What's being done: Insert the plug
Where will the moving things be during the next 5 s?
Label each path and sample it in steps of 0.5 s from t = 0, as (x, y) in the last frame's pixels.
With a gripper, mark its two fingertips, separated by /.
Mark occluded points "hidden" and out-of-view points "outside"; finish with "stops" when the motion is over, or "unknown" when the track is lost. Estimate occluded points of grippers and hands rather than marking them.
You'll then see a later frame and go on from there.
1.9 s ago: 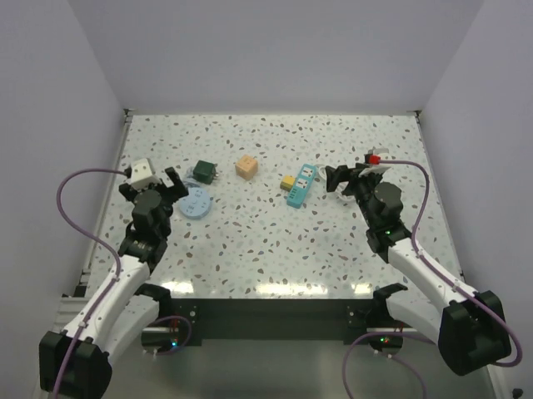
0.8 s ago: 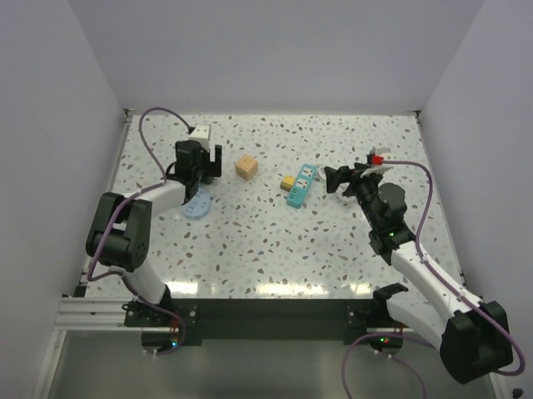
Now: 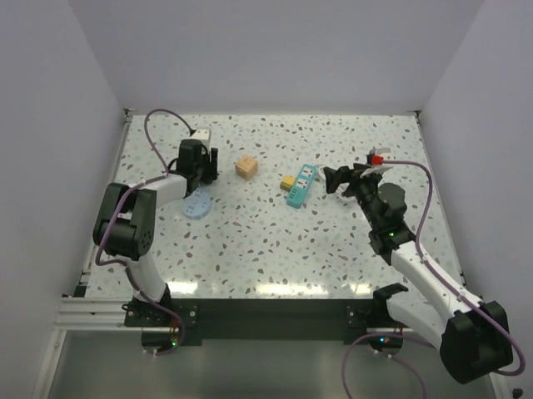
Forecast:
dark green cube plug: (205, 172) (223, 177) (261, 188) (277, 193) (278, 192) (282, 185) (289, 173) (298, 171) (298, 172) stops
robot's left gripper: (196, 167)/(214, 169) (211, 168)/(228, 176) (256, 176)/(268, 194) (271, 180)/(281, 200) (273, 177)/(283, 198) (271, 174)/(281, 195) (244, 173)/(267, 197) (183, 185)/(212, 185) (177, 196)/(204, 192) (180, 200)/(206, 194) (192, 214)/(217, 208)
robot's right gripper: (325, 168)/(354, 163) (306, 168)/(331, 160) (287, 175)/(302, 167) (279, 179)/(288, 174) (275, 181)/(280, 177) (272, 180)/(275, 177) (286, 168)/(291, 164) (297, 164)/(305, 159) (298, 166)/(306, 161) stops

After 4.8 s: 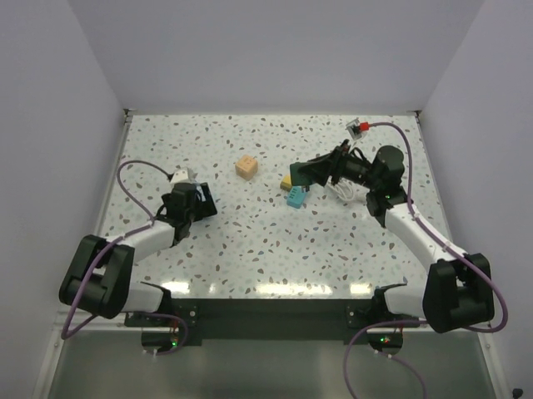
dark green cube plug: (300, 175) (297, 177) (295, 180) (286, 185) (285, 186) (283, 188) (281, 186) (275, 193) (263, 200) (257, 202) (254, 203)
round light blue power socket: (196, 204) (207, 200) (207, 198) (209, 196) (209, 196) (210, 198) (216, 208) (230, 214) (237, 215) (242, 216) (248, 218)
robot's left gripper: (186, 211)/(212, 204) (218, 210)/(243, 207) (218, 188)/(244, 187) (181, 189)/(207, 182) (173, 191)/(198, 182) (187, 184)/(197, 180) (192, 189)/(200, 185) (208, 204)/(215, 198) (213, 203)/(221, 197) (218, 203)/(225, 198) (228, 203)/(235, 198)
robot's right gripper: (300, 168)/(307, 162) (296, 171)/(304, 164) (294, 174)/(302, 167) (283, 181)/(292, 172) (282, 181)/(292, 172) (280, 183)/(290, 174) (279, 182)/(289, 172) (269, 189)/(282, 179) (256, 196)/(269, 184) (247, 201)/(263, 191) (245, 202)/(261, 192)

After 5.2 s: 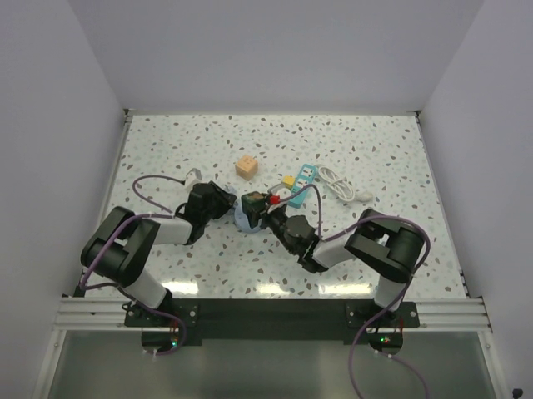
dark green cube plug: (253, 204) (257, 207) (255, 209) (255, 209) (263, 185) (275, 186) (274, 204) (270, 210) (271, 214) (276, 217) (277, 220)
robot's left gripper: (229, 203)/(236, 197) (231, 202)/(237, 197) (231, 202)/(237, 197) (231, 202)/(237, 197) (222, 201)/(243, 192) (250, 188)/(262, 205) (265, 208)/(262, 235) (274, 206)/(270, 230) (278, 219)/(274, 234) stops
robot's right gripper: (244, 203)/(261, 193) (247, 205)/(264, 197) (245, 208)/(263, 200) (245, 208)/(262, 200) (254, 182)/(273, 173) (267, 192)/(281, 176) (267, 210)/(276, 190) (265, 217)/(273, 197) (265, 219)/(273, 201) (272, 223)/(282, 206) (267, 232)/(276, 212)

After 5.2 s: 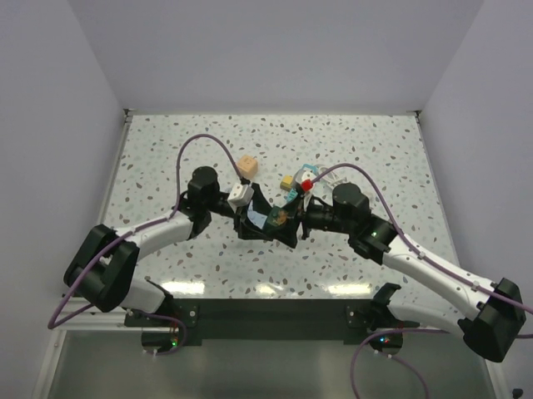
dark green cube plug: (277, 221) (277, 223) (276, 220) (274, 218) (262, 217) (256, 218) (256, 218) (254, 219) (250, 222) (245, 221) (245, 224)
robot's left gripper: (280, 219)/(273, 238) (279, 221)/(272, 240) (277, 202)/(276, 228) (229, 176)/(248, 189) (211, 180)/(234, 182) (210, 180)/(233, 182) stops
robot's right gripper: (266, 233)/(276, 213) (270, 234)/(277, 217) (279, 218)/(291, 203) (274, 218)/(288, 206) (253, 218)/(269, 210) (246, 220)/(263, 213) (246, 219)/(263, 213) (240, 219)/(258, 213) (240, 222)/(257, 216) (234, 220)/(252, 216) (235, 223)/(254, 220)

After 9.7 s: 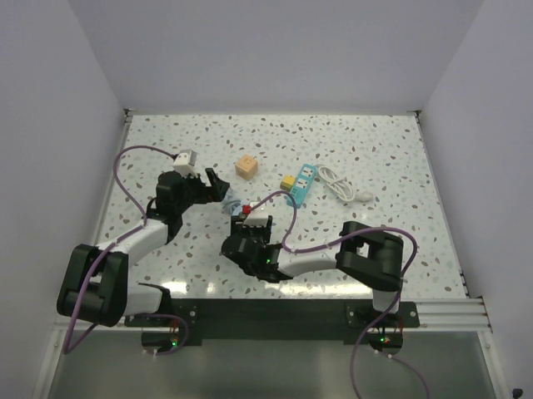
dark green cube plug: (247, 224) (247, 224) (246, 227) (245, 230) hidden hidden (254, 213) stops
robot's right gripper: (239, 219)/(258, 219) (238, 219)/(257, 219) (236, 222)/(255, 222) (236, 224)/(255, 225) (239, 219)/(258, 217) (234, 201)/(263, 196) (259, 198)/(285, 194) (242, 207)/(266, 201) (242, 212)/(261, 206) stops

